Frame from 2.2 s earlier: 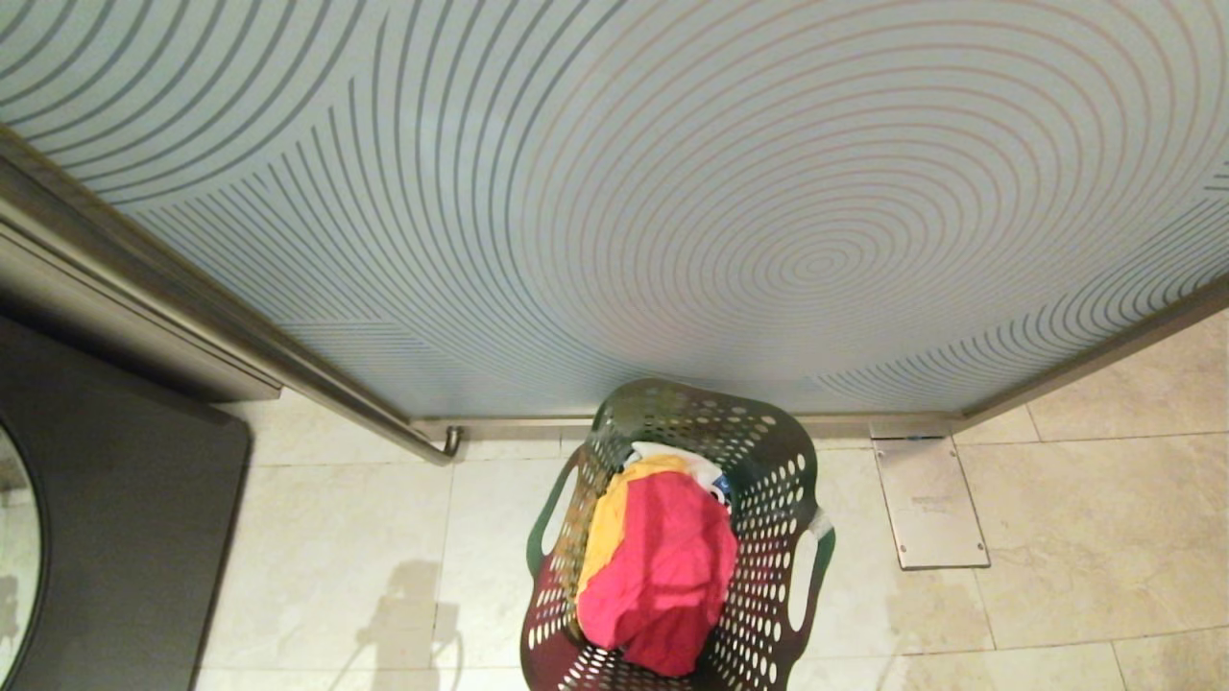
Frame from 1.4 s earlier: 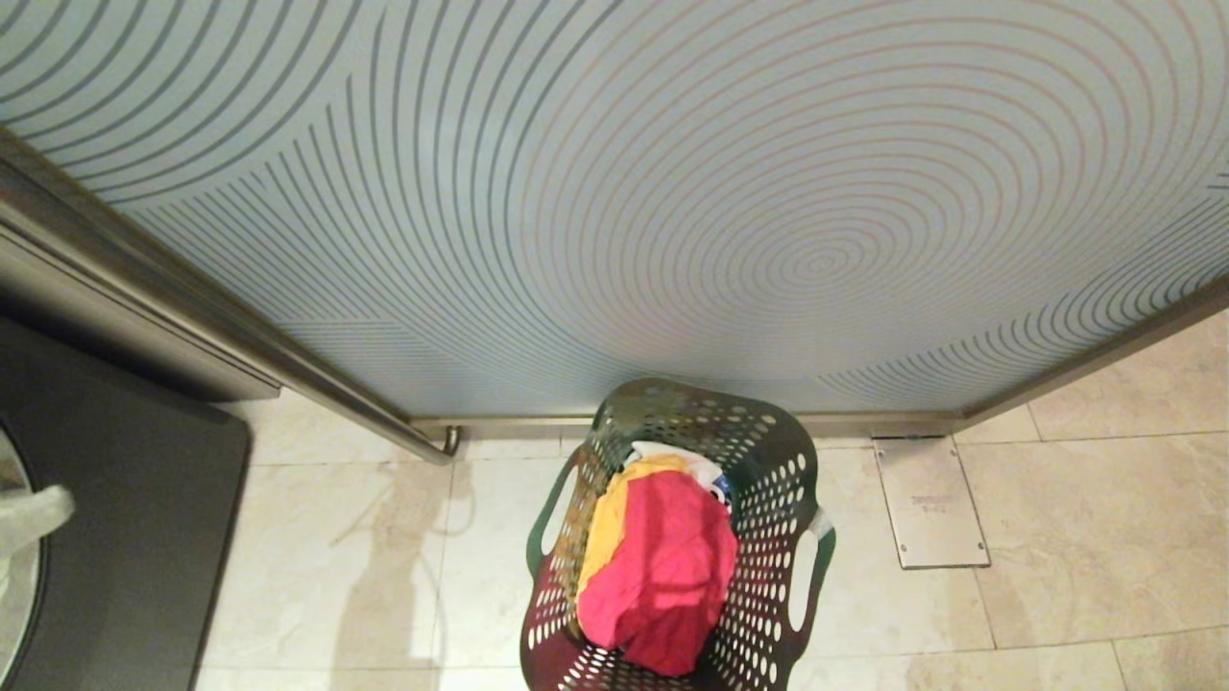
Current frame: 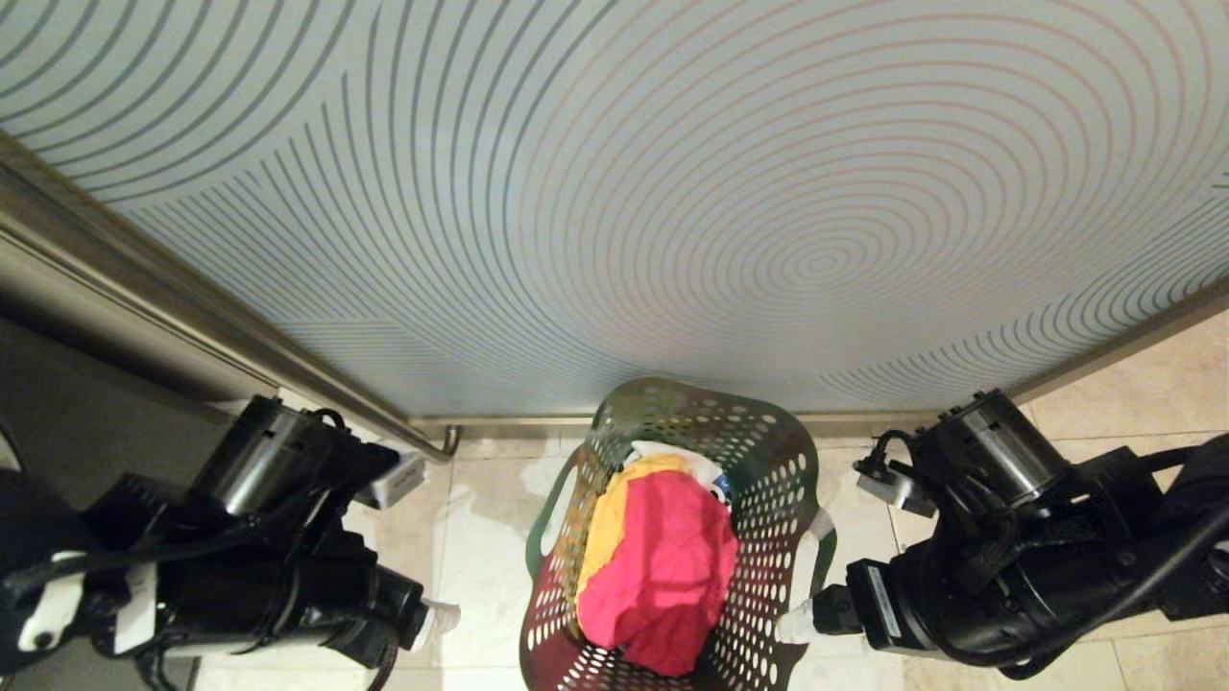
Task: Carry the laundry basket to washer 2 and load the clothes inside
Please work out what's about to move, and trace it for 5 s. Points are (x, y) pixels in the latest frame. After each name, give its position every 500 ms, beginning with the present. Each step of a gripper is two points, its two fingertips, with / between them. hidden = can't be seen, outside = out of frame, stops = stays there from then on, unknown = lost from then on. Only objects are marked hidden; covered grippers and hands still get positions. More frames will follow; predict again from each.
robot's left gripper: (375, 575)/(458, 617) (433, 558)/(520, 592) (454, 563)/(542, 597) (473, 536)/(561, 572) (503, 533)/(589, 568) (526, 523)/(608, 557) (540, 521)/(620, 554) (547, 524)/(625, 559) stops
robot's right gripper: (779, 633)/(865, 643) (802, 677)/(899, 687) (854, 674)/(960, 678) (859, 644)/(964, 657) (846, 617)/(947, 633) (815, 592)/(906, 610) (789, 560)/(873, 578) (772, 536)/(852, 555) (816, 551)/(908, 571) (784, 505)/(868, 526) (742, 477)/(814, 500)

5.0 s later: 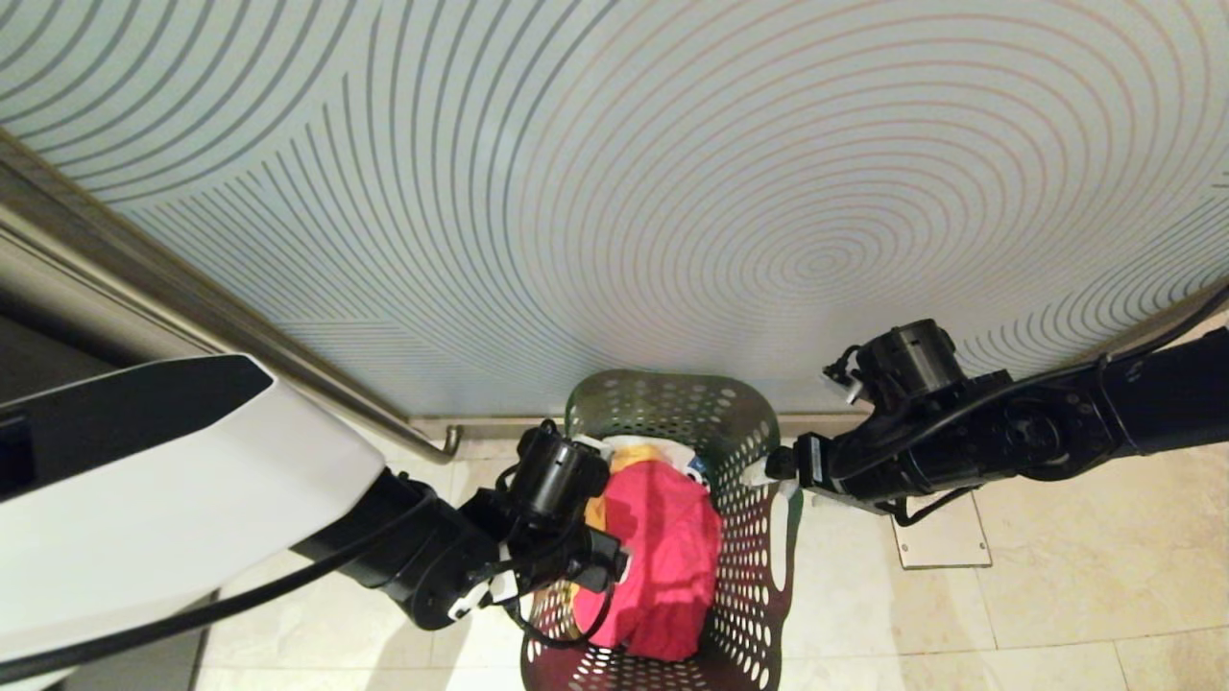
robot's left gripper: (555, 526)/(631, 563) (557, 527)/(633, 563) (558, 528)/(634, 565) (586, 516)/(660, 546) (575, 503)/(649, 530) (571, 499)/(646, 524) (568, 517)/(644, 533) (572, 534)/(647, 549) (575, 528)/(653, 541) (580, 532)/(659, 535) (582, 546)/(661, 545)
robot's right gripper: (742, 477)/(814, 500) (719, 476)/(789, 503) (693, 490)/(764, 518) (682, 502)/(752, 529) (685, 507)/(757, 533) (685, 512)/(756, 537) (684, 517)/(756, 541) (682, 520)/(756, 543) stops

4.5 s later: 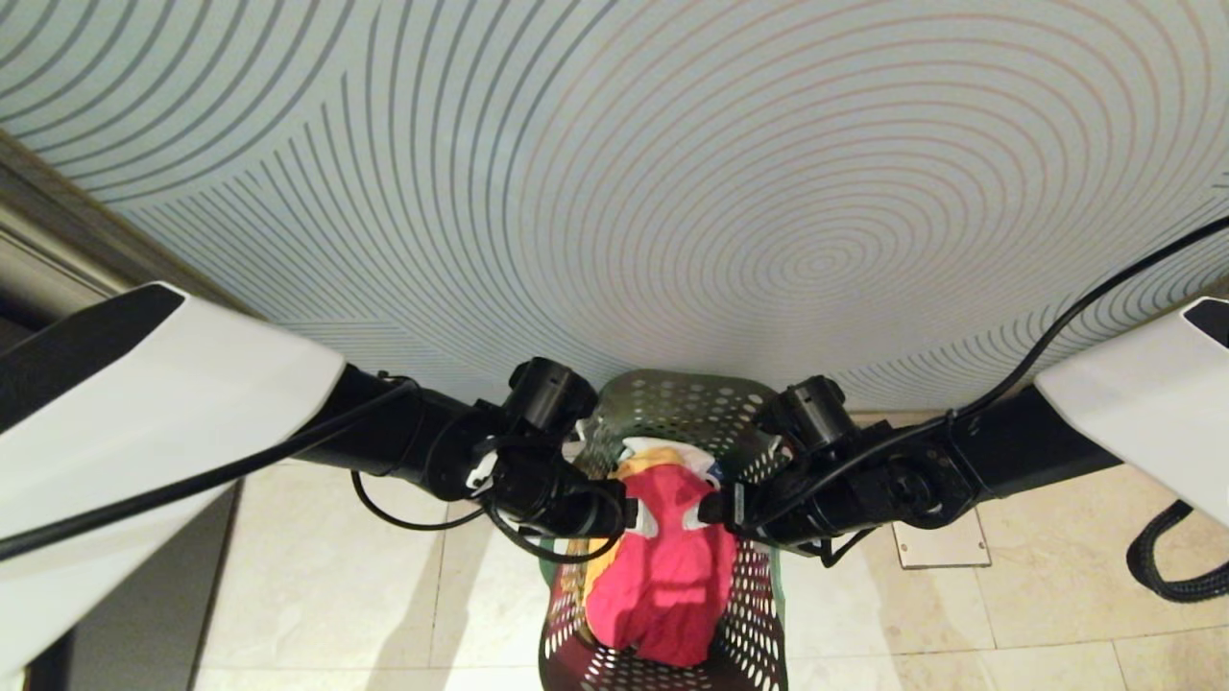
green laundry basket with clothes: (668, 539) (670, 539) (673, 539) (674, 541) (673, 551) (671, 570) (674, 588) (682, 610) (697, 624) (705, 629) (709, 631)
robot's left gripper: (580, 533)/(659, 535) (583, 547)/(662, 546) (599, 554)/(644, 555) (616, 558)/(628, 558) (623, 575)/(635, 576) (588, 629)/(602, 631) (593, 665)/(609, 669) outside outside outside outside
robot's right gripper: (681, 524)/(756, 546) (680, 528)/(755, 548) (697, 536)/(738, 547) (718, 552)/(731, 555) (735, 592)/(749, 594) (739, 619)/(753, 620) (749, 630)/(765, 630) (767, 639)/(782, 640) (793, 663)/(809, 663) (806, 674)/(822, 674) (809, 678)/(825, 678)

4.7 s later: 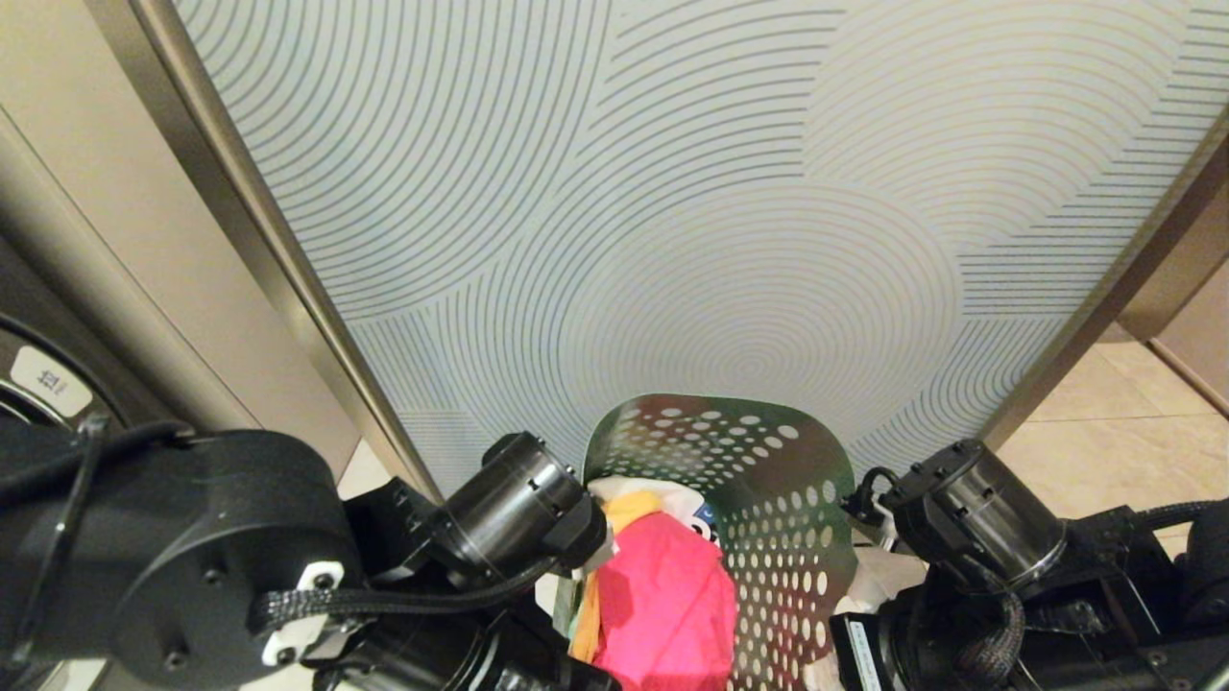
green laundry basket with clothes: (707, 630) (711, 632) (715, 635) (719, 638) (725, 642) (724, 645) (723, 646) (721, 649) (723, 653) (729, 656) (738, 659)
robot's right gripper: (806, 674)/(822, 673) (811, 682)/(827, 682) (815, 687)/(831, 687) outside outside outside outside outside outside outside outside

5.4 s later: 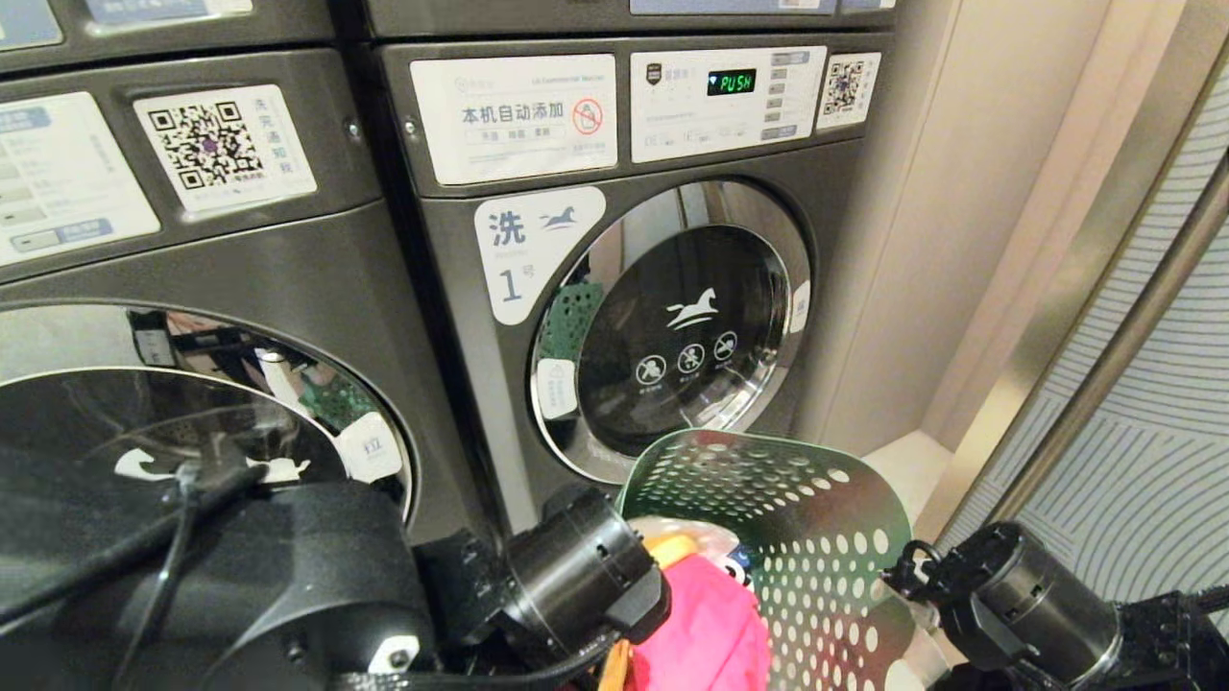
green laundry basket with clothes: (749, 656) (753, 641) (757, 623) (771, 600) (793, 588) (803, 581) (799, 577) (789, 578) (778, 582) (767, 585) (766, 585)
robot's left gripper: outside outside (692, 689)/outside (724, 660)/(741, 668) (745, 625)/(755, 629) (749, 605)/(758, 609) (742, 573)/(750, 575) (715, 562)/(722, 564) (694, 561)/(701, 563) (675, 558)/(711, 569) (650, 537)/(713, 554)
robot's right gripper: outside (859, 673)/(875, 674) (854, 630)/(870, 633) (868, 587)/(876, 589) (877, 572)/(885, 575) (882, 560)/(889, 563) (874, 543)/(882, 545) (849, 544)/(856, 545) (842, 561)/(849, 562) stops

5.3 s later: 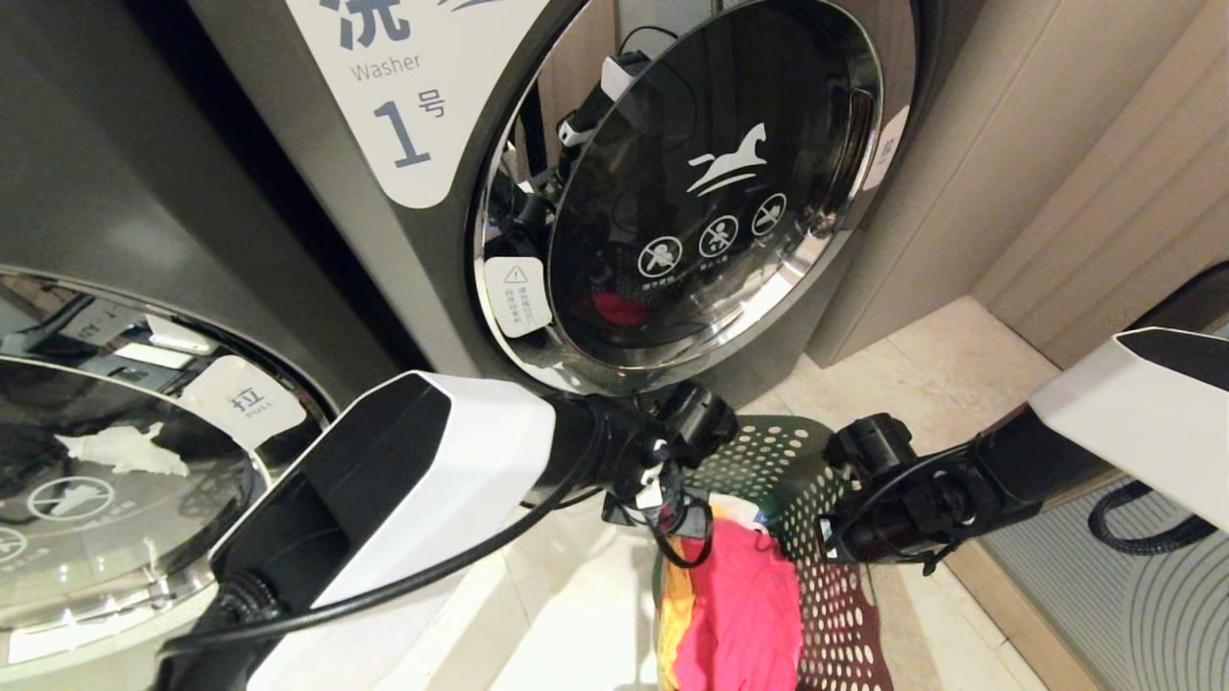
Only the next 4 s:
robot's left gripper: (636, 515)/(707, 530) (626, 498)/(709, 507) (602, 476)/(706, 464) (538, 505)/(626, 501) (361, 552)/(366, 552) outside outside outside outside
robot's right gripper: (824, 553)/(854, 553) (820, 565)/(882, 564) (861, 594)/(946, 591) (913, 618)/(1019, 608) (1037, 630)/(1096, 629) (1116, 618)/(1121, 619) (1097, 678)/(1101, 677) outside outside

